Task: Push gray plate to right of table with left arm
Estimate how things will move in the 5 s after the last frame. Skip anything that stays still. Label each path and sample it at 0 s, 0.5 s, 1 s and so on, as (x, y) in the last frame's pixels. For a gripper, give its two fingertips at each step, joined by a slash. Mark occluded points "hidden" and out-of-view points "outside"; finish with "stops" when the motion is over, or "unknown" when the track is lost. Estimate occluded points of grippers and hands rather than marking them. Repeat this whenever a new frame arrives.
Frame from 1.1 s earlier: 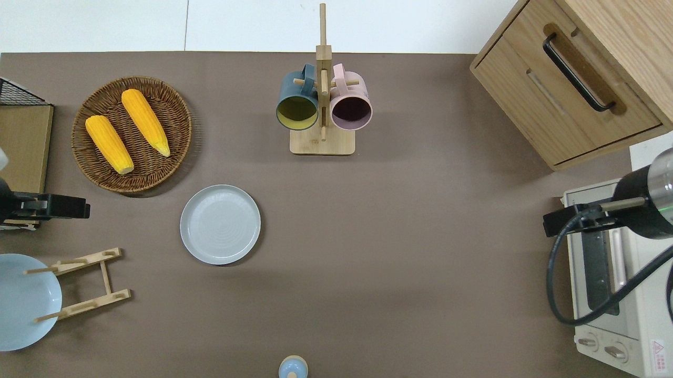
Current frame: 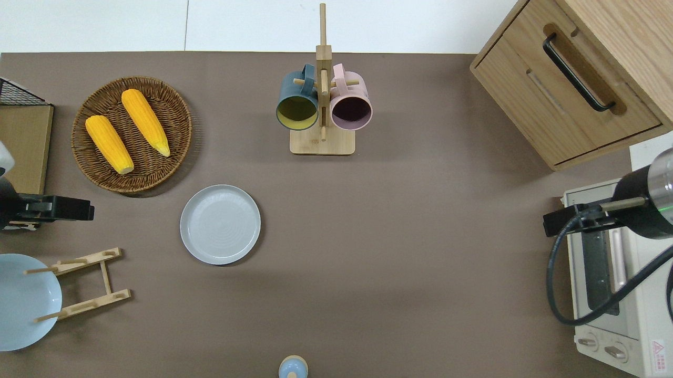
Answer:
robot's left gripper: (88, 214)/(30, 214) (89, 221)/(32, 221) (95, 223)/(39, 225) (116, 223)/(62, 226) (139, 224)/(87, 227) (157, 225)/(110, 228) (182, 229)/(139, 233) (193, 230)/(154, 234) (199, 234)/(162, 238) (202, 238)/(166, 242) (190, 239)/(182, 240)

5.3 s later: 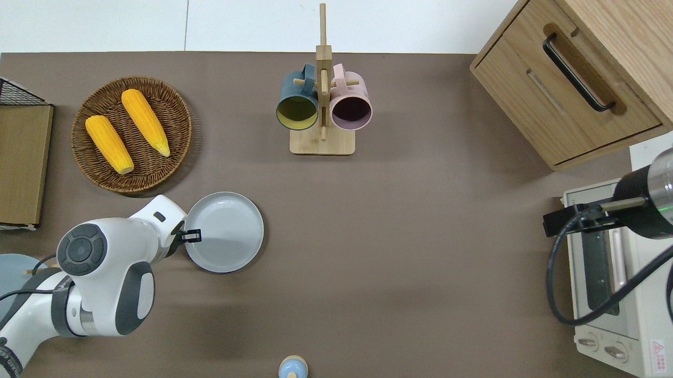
gray plate: (224, 232) (244, 235) (259, 238) (314, 242) (371, 246) (391, 247) (402, 249) stops
robot's left gripper: (187, 238)/(186, 238) (201, 238)/(201, 238) (236, 245)/(236, 245) (287, 252)/(287, 252) (335, 255)/(335, 255) (365, 259)/(365, 259) (371, 259)/(358, 262) (380, 252)/(343, 259) (341, 250)/(301, 254) (297, 250)/(253, 252) (235, 238)/(186, 238)

